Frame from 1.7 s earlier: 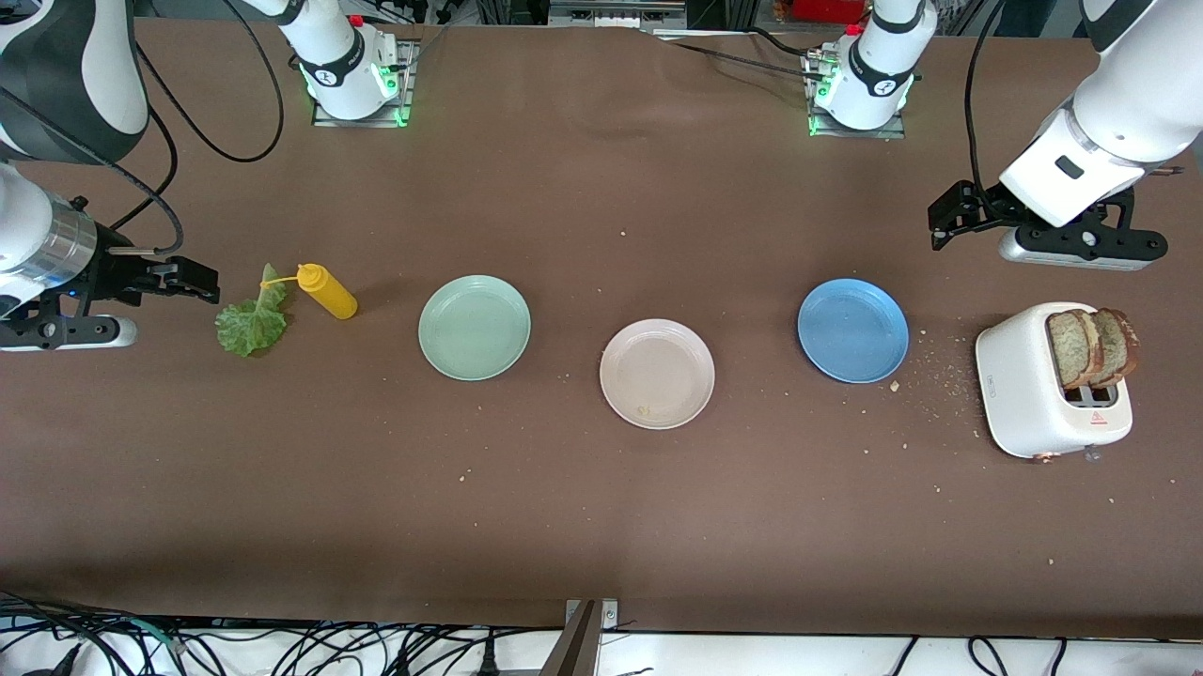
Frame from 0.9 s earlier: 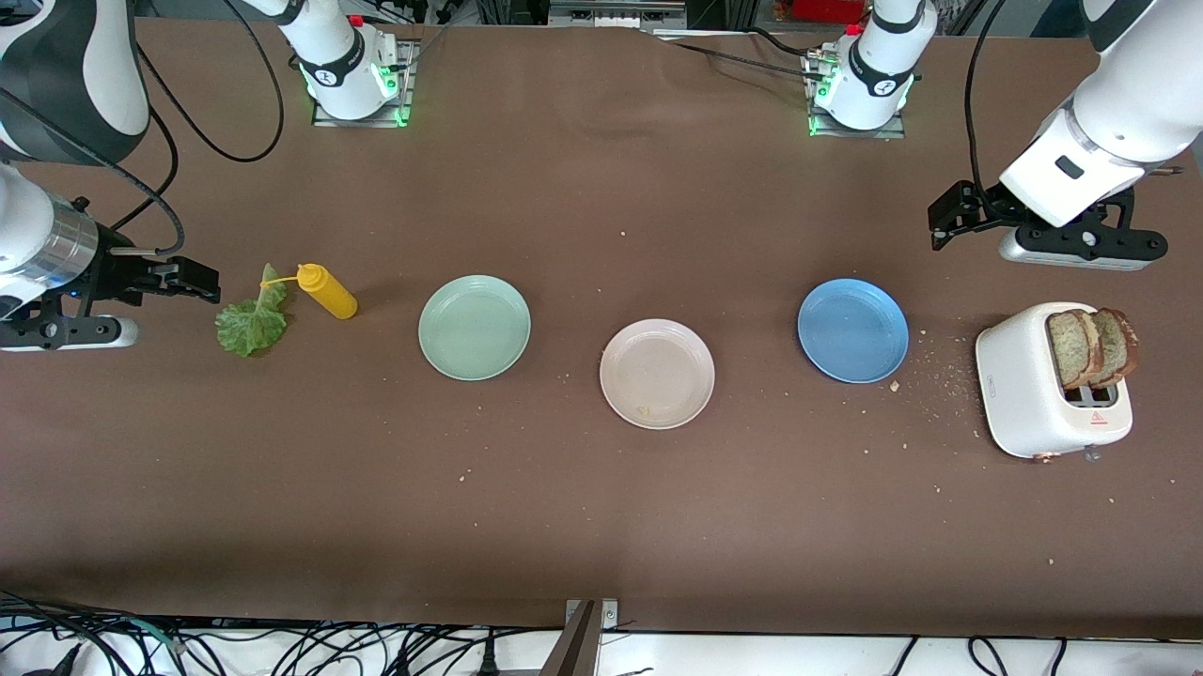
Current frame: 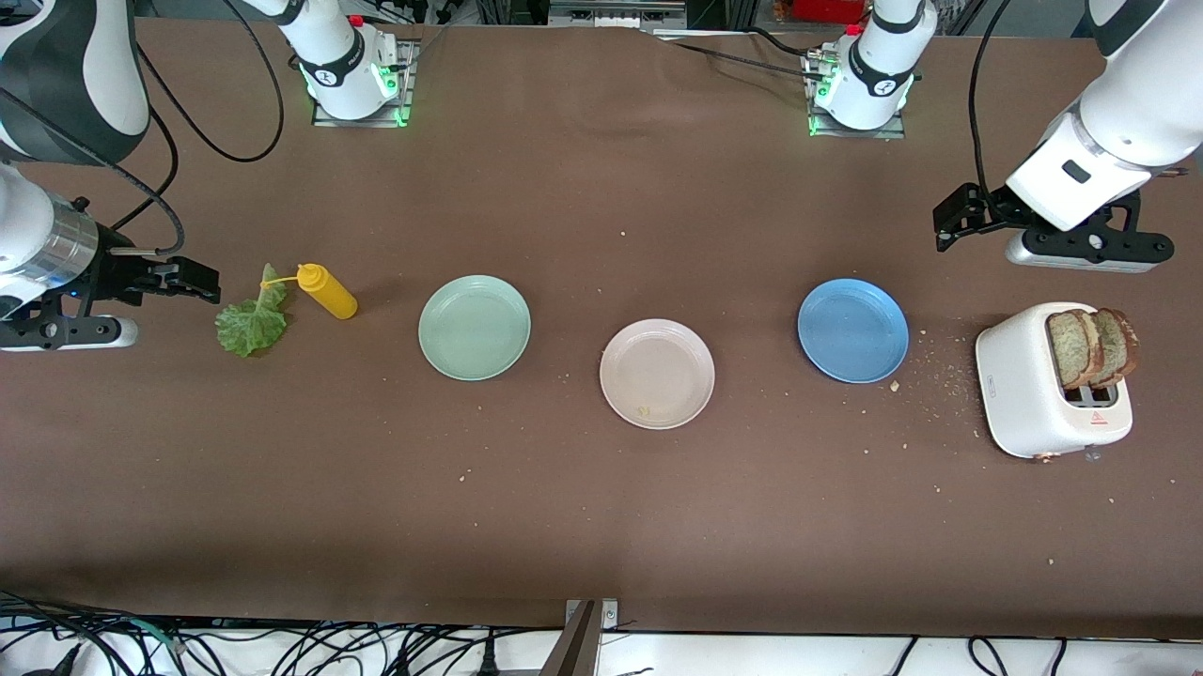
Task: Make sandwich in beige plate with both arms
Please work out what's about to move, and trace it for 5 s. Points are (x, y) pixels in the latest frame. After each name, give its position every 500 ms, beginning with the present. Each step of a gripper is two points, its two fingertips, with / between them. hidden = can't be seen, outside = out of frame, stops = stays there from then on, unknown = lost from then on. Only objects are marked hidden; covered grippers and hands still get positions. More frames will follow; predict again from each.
brown bread slice: (1071, 351) (1071, 351) (1071, 351) (1071, 351) (1071, 351) (1071, 351) (1071, 351) (1073, 351) (1090, 346) (1008, 340) (858, 343)
robot's left gripper: (941, 245)/(1016, 251) (983, 287)/(1056, 289) (1023, 325)/(1096, 326) (1049, 346)/(1119, 351) (1051, 355)/(1117, 361) (1053, 353)/(1116, 358) (1059, 353)/(1100, 355) (1072, 355)/(1080, 356) (1098, 350)/(1105, 350) (1049, 333)/(1056, 335) (865, 335)/(869, 337)
robot's right gripper: (142, 299)/(213, 297) (144, 299)/(215, 297) (145, 299)/(216, 297) (145, 299)/(216, 297) (144, 299)/(215, 297) (139, 289)/(210, 287) (133, 275)/(205, 273) (133, 269)/(206, 267) (138, 270)/(210, 268) (141, 274)/(212, 271) (142, 281)/(212, 271)

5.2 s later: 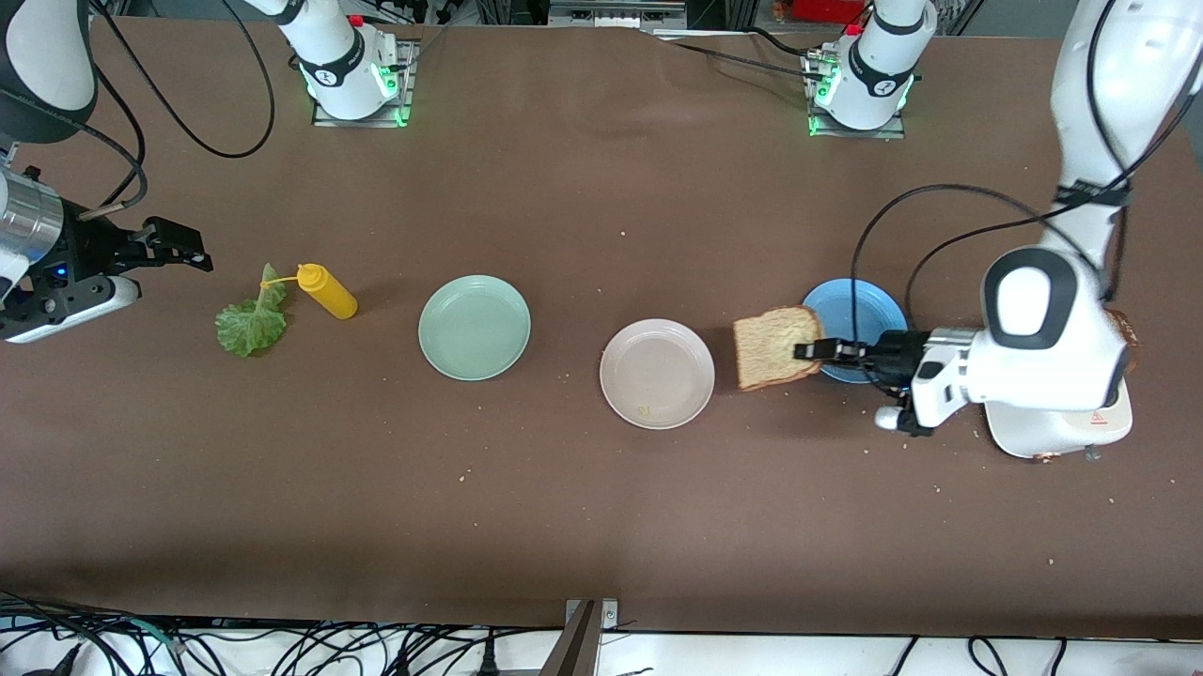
brown bread slice: (776, 347) (693, 368) (681, 375) (669, 381) (680, 386) stops
yellow mustard bottle: (325, 289) (325, 289) (325, 289) (325, 289) (325, 289) (325, 289) (325, 290) (331, 311) (350, 342) (406, 371) (472, 388)
robot's left gripper: (790, 350)/(793, 351) (708, 373)/(709, 374) (678, 373)/(680, 377) (688, 373)/(695, 387) (712, 367)/(727, 396) (722, 368)/(743, 399) (757, 366)/(790, 404) (779, 362)/(817, 404) (809, 348)/(858, 387) (877, 351)/(944, 382) (922, 347)/(1000, 359)
robot's right gripper: (140, 291)/(205, 265) (162, 305)/(199, 257) (191, 323)/(208, 270) (242, 321)/(248, 271) (276, 319)/(277, 270) (316, 318)/(312, 270) (326, 323)/(322, 275) (337, 321)/(335, 300) (355, 346)/(354, 340) (391, 375)/(391, 369) (449, 388)/(450, 382)

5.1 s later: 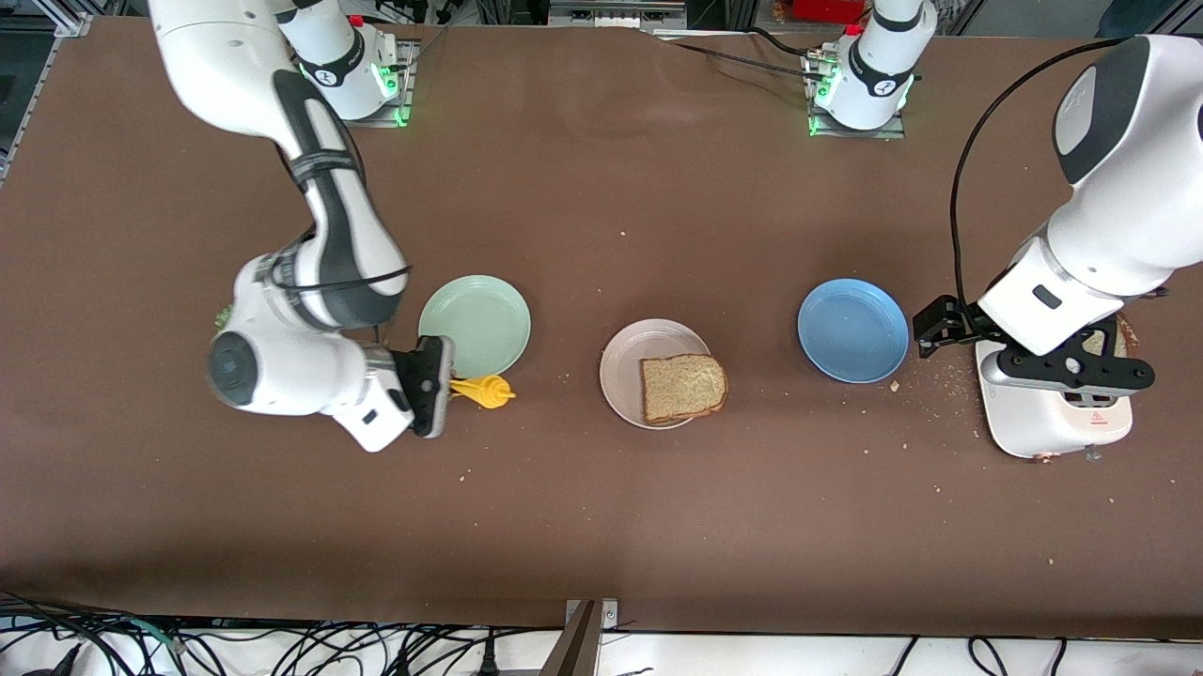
yellow mustard bottle: (485, 391) (531, 381) (549, 374) (559, 369) (569, 364) (535, 377) (483, 385) (405, 363) (350, 327) (341, 303) (340, 295)
robot's left gripper: (923, 350)/(1001, 358) (937, 354)/(1015, 358) (938, 354)/(1014, 357) (941, 355)/(1016, 357) (947, 347)/(1021, 348) (946, 346)/(1018, 346) (1004, 378)/(1070, 371) (1090, 409)/(1155, 403) (1101, 385)/(1163, 383) (1079, 362)/(1105, 362) (1095, 354)/(1103, 354)
robot's right gripper: (459, 389)/(460, 383) (513, 382)/(515, 376) (559, 359)/(560, 354) (563, 362)/(562, 358) (564, 362)/(563, 358) (534, 380)/(535, 375) (456, 382)/(458, 376) (378, 363)/(379, 356) (341, 326)/(340, 320) (347, 296)/(345, 290) (345, 298)/(344, 293)

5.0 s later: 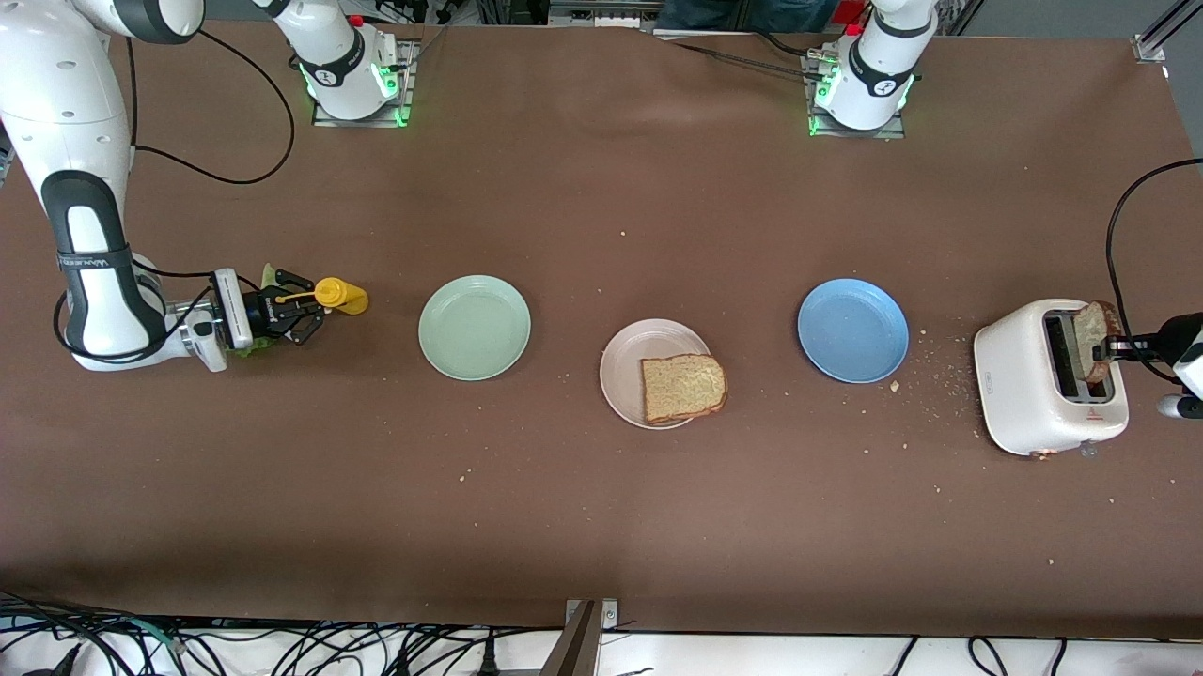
brown bread slice: (1096, 342) (1116, 348) (1093, 351) (1038, 351) (910, 354) (924, 357) stops
robot's left gripper: (1095, 354)/(1104, 354) (1121, 358)/(1127, 359) (1177, 361)/(1185, 362) (1059, 350)/(1066, 352) (920, 356)/(925, 358) (940, 361)/(945, 363) stops
robot's right gripper: (345, 298)/(344, 293) (352, 302)/(351, 297) (353, 314)/(346, 285) (314, 329)/(306, 282) (230, 356)/(229, 306) (122, 339)/(142, 289) (87, 306)/(144, 274) (176, 323)/(227, 303) (209, 322)/(258, 305) (238, 322)/(283, 306) (256, 319)/(276, 312)

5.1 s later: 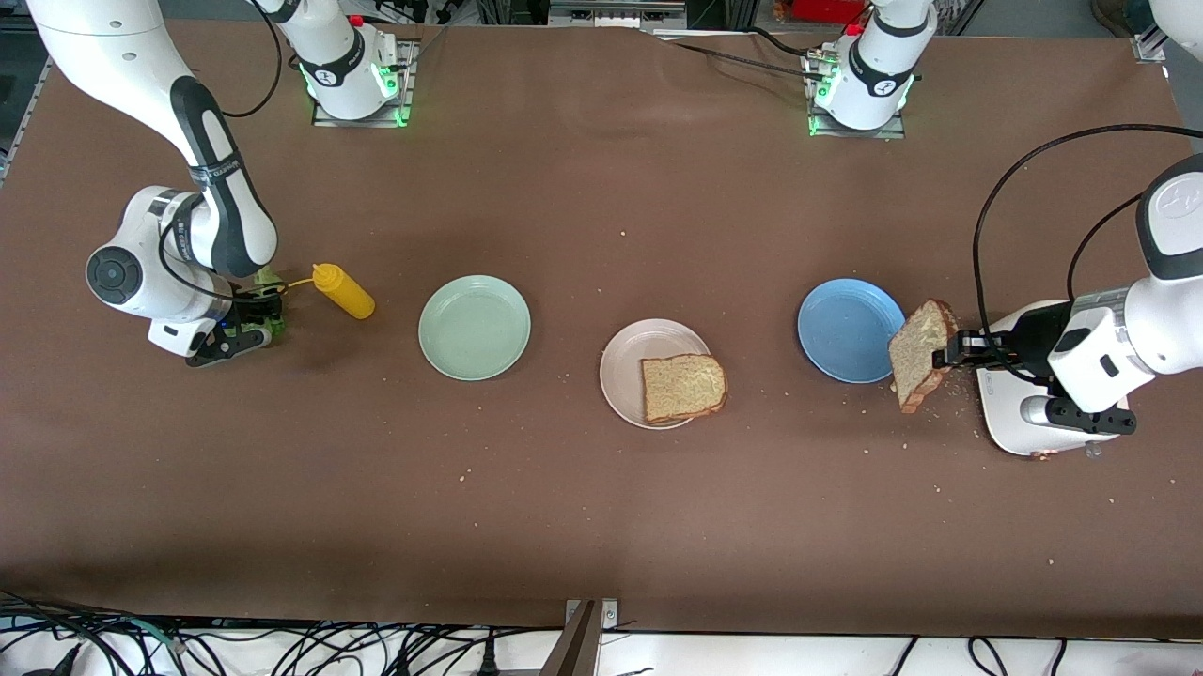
green lettuce leaf: (254, 319) (253, 326) (212, 331) (221, 334) (357, 334) (568, 325) (657, 338) (677, 365) (678, 382) (677, 392) (686, 387)
robot's right gripper: (259, 319)/(273, 314) (258, 323)/(261, 322) (221, 329)/(224, 327) (199, 330)/(203, 328) (358, 323)/(362, 320) (573, 308)/(576, 304) (667, 324)/(669, 321) (689, 349)/(691, 347) (683, 377)/(685, 375) (681, 383)/(683, 381) (688, 377)/(695, 371)

